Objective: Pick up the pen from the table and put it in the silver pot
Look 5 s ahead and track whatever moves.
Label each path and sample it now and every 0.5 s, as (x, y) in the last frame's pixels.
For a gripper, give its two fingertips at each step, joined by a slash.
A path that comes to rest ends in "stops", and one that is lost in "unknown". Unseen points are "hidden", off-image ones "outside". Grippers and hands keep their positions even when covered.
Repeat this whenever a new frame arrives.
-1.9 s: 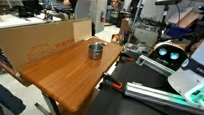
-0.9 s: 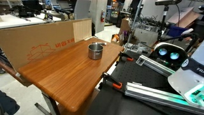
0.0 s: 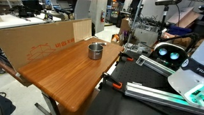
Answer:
gripper: (133, 7)/(121, 2) (133, 7)/(121, 2) (133, 7)/(121, 2) (133, 7)/(121, 2) (133, 7)/(121, 2) (133, 7)/(121, 2) (132, 4)/(121, 1) (127, 3)/(121, 6) (121, 1)/(117, 8) (109, 3)/(108, 10) (103, 11)/(105, 17)

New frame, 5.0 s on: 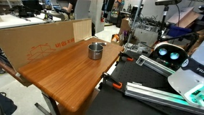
gripper: (103, 11)/(105, 17) (102, 23)/(104, 28) (101, 25)/(102, 31) (102, 29)/(103, 36) (101, 29)/(102, 36) (101, 29)/(102, 36) (103, 30)/(104, 37) (104, 33)/(106, 39) (99, 35)/(102, 40) (96, 40)/(100, 45) (96, 43)/(99, 46)

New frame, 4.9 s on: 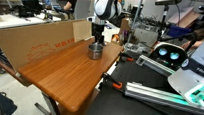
black and white marker pen: (99, 43) (99, 43) (99, 43) (99, 42) (101, 37) (99, 36) (96, 34) (95, 35) (94, 38) (91, 42) (92, 47)
gripper: (96, 42)/(99, 47) (96, 43)/(97, 45) (96, 44)/(97, 45) (97, 43)/(98, 44) (99, 37)/(100, 38) (97, 35)/(98, 36) (93, 32)/(94, 34) (92, 35)/(93, 36) (91, 37)/(93, 38) (88, 42)/(89, 43) (86, 45)/(87, 46)

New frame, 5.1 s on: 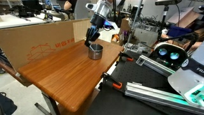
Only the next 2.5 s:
gripper: (86, 45)/(87, 47) (85, 42)/(89, 46) (88, 40)/(92, 44) (98, 34)/(101, 38) stops

